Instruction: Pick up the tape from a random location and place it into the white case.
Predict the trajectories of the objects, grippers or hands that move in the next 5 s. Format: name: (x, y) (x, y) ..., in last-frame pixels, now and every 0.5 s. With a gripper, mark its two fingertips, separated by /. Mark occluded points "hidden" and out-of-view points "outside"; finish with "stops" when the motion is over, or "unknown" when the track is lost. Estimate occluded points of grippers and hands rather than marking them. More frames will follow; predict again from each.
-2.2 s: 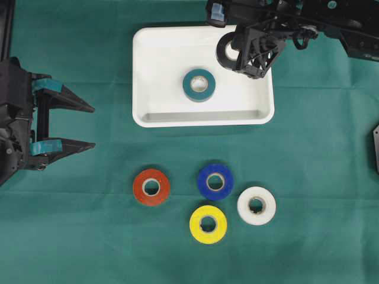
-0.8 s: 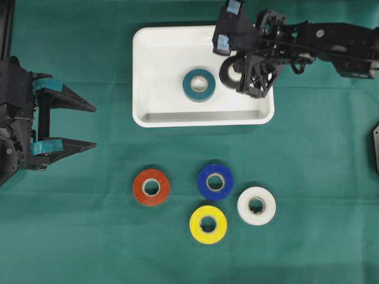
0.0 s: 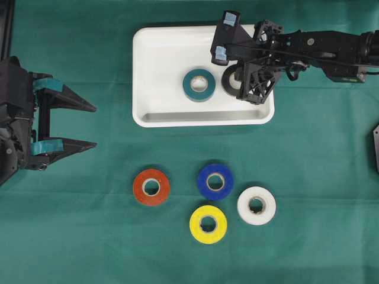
left gripper: (97, 109)/(97, 144) (97, 109)/(97, 144) (97, 109)/(97, 144) (95, 101)/(97, 135) (94, 97)/(98, 131) (94, 96)/(97, 130) (94, 97)/(97, 131) (94, 106)/(96, 140) (95, 125)/(92, 160) (96, 133)/(91, 169) (106, 135)/(101, 171)
right gripper: (239, 66)/(236, 76) (241, 61)/(235, 86) (246, 33)/(239, 58) (246, 31)/(238, 58) (234, 68)/(229, 101) (256, 88)/(255, 127) (292, 93)/(292, 133) (307, 102)/(307, 140) stops

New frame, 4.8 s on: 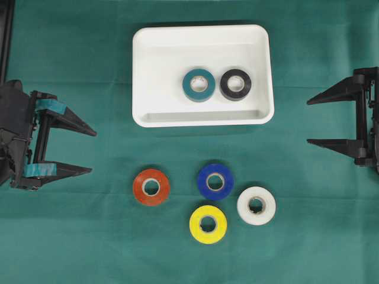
left gripper: (97, 134)/(92, 170) (122, 137)/(118, 173) (175, 135)/(173, 171) (217, 137)/(217, 173) (235, 138)/(236, 174) (231, 141)/(232, 177) (229, 143)/(229, 180) (227, 144)/(227, 181) (226, 146)/(224, 182) (223, 145)/(222, 181) (221, 147)/(220, 181)

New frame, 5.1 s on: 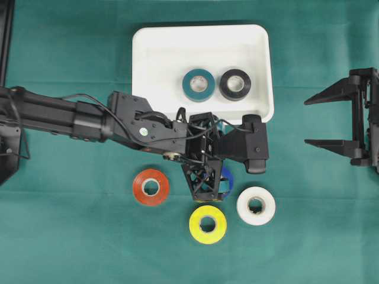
blue tape roll: (215, 182) (215, 182) (215, 182) (216, 183) (213, 184) (208, 181) (203, 178) (201, 178) (196, 178) (184, 178) (152, 178)
left gripper: (220, 147)/(220, 181) (218, 151)/(218, 182) (217, 158)/(216, 181) (216, 166)/(215, 180) (213, 169)/(213, 179) (209, 164)/(209, 175) (206, 159)/(205, 172) (203, 158)/(203, 171) (199, 158)/(198, 171) (188, 159)/(186, 172) (156, 158)/(154, 171)

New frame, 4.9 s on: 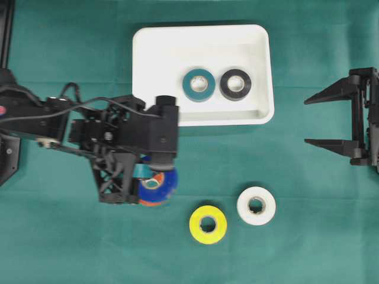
blue tape roll: (154, 179) (146, 177) (149, 145) (149, 97) (148, 76) (148, 75) (148, 75) (149, 79) (155, 84) (164, 87) (167, 88)
left gripper: (158, 159)/(155, 172) (149, 157)/(147, 170) (151, 125)/(150, 138) (148, 77)/(150, 90) (144, 57)/(149, 69) (144, 56)/(149, 68) (144, 56)/(149, 68) (146, 60)/(151, 72) (152, 66)/(157, 77) (161, 72)/(165, 82) (163, 68)/(170, 84)

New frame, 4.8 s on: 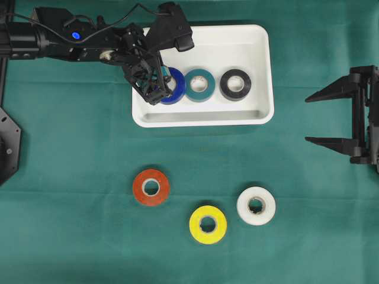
left gripper: (164, 70)/(168, 80) (162, 64)/(172, 88) (162, 59)/(173, 85) (166, 51)/(178, 80) (171, 65)/(181, 96) (175, 84)/(183, 117) (180, 103)/(185, 138) (166, 108)/(169, 145) (139, 104)/(140, 142) (111, 101)/(111, 140) (98, 102)/(97, 141)
right gripper: (305, 101)/(304, 138) (305, 101)/(305, 138) (306, 100)/(305, 138) (306, 98)/(305, 136) (306, 98)/(305, 136) (307, 96)/(306, 134) (308, 95)/(307, 133) (310, 92)/(309, 131) (312, 88)/(311, 128) (315, 83)/(313, 125) (313, 86)/(312, 128)

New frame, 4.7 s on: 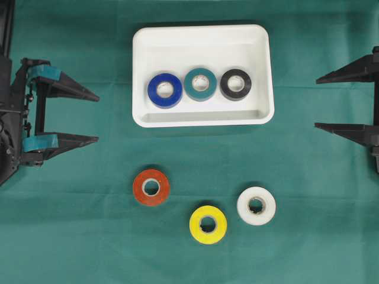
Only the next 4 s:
left gripper: (99, 99)/(99, 139) (97, 104)/(95, 143) (94, 109)/(92, 146) stops
right gripper: (316, 82)/(314, 124) (311, 89)/(310, 130) (306, 97)/(307, 136) stops

